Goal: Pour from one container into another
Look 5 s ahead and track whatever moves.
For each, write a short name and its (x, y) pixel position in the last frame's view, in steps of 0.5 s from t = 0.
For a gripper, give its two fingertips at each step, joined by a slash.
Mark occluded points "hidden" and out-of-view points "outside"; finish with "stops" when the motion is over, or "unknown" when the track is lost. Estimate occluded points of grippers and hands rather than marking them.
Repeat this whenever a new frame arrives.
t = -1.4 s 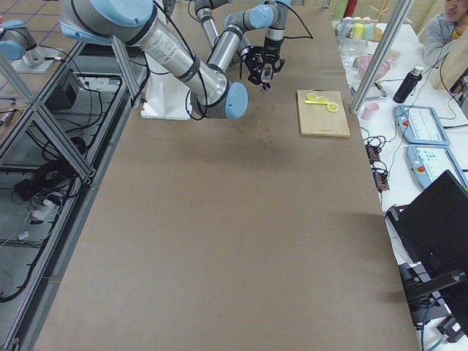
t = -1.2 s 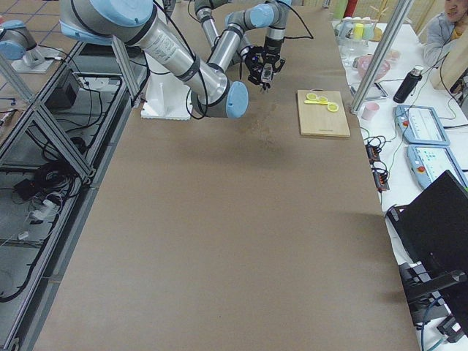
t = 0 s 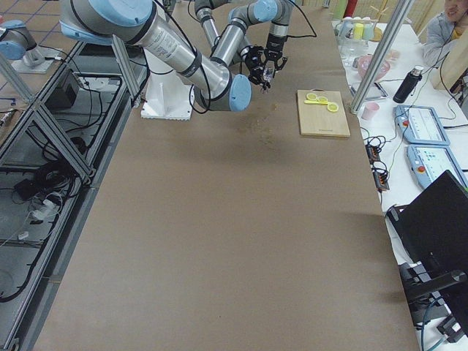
small clear glass: (268, 73) (269, 70) (270, 66) (271, 68) (274, 75) (274, 83) (274, 90) (274, 98) (274, 106) (274, 120) (274, 133)
metal jigger: (265, 84) (265, 84) (265, 84) (265, 83) (266, 81) (272, 75) (278, 69) (284, 62) (288, 54) (286, 46) (284, 38)
robot's left gripper: (269, 88)/(266, 89) (269, 88)/(266, 89) (269, 88)/(266, 89) (270, 86)/(267, 88) (270, 85)/(267, 87) (272, 84)/(268, 85) (279, 78)/(276, 80) (289, 66)/(287, 68) (293, 53)/(290, 55) (288, 45)/(286, 47) (289, 41)/(287, 43)
robot's right gripper: (263, 76)/(272, 78) (264, 72)/(273, 74) (266, 67)/(276, 68) (264, 73)/(274, 74) (269, 80)/(279, 80) (272, 87)/(283, 86) (271, 92)/(282, 92) (269, 102)/(280, 102) (270, 109)/(280, 110) (272, 115)/(283, 117) (272, 133)/(282, 135)

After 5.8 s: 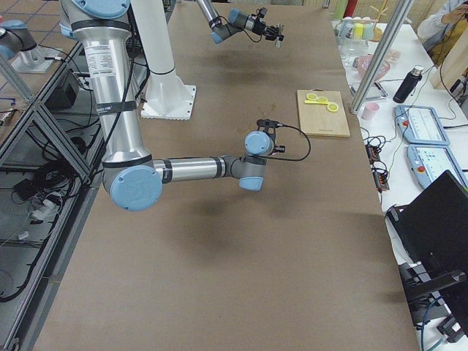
metal jigger: (279, 37) (278, 38) (277, 39) (272, 42) (267, 44) (264, 46) stops
robot's left gripper: (285, 38)/(284, 39) (282, 40)/(282, 42) (281, 40)/(282, 41) (277, 44)/(277, 45) (271, 46)/(272, 47) (267, 46)/(268, 48) (267, 47)/(267, 49) (266, 48)/(267, 50) (265, 47)/(266, 52) (261, 43)/(263, 50) (255, 38)/(256, 46)
robot's right gripper: (267, 148)/(277, 150) (269, 145)/(280, 146) (271, 144)/(281, 145) (268, 146)/(277, 147) (265, 148)/(274, 149) (264, 149)/(274, 150) (260, 148)/(278, 150) (260, 147)/(278, 150) (261, 143)/(279, 147) (263, 138)/(281, 143) (270, 138)/(288, 144)

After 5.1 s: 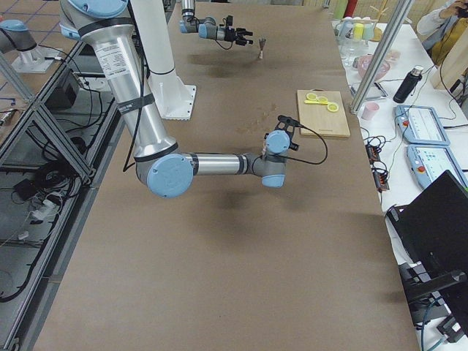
robot's left gripper: (253, 35)/(254, 43) (251, 26)/(251, 34) (258, 25)/(257, 34) (284, 25)/(280, 36) (307, 28)/(303, 38) (300, 21)/(299, 28) (283, 12)/(282, 16) (269, 0)/(267, 5) outside/(261, 1) outside outside
robot's right gripper: (273, 138)/(291, 145) (290, 140)/(307, 149) (305, 148)/(319, 162) (309, 157)/(320, 173) (304, 176)/(311, 194) (291, 202)/(291, 225) (252, 220)/(246, 245) (243, 221)/(237, 246) stops

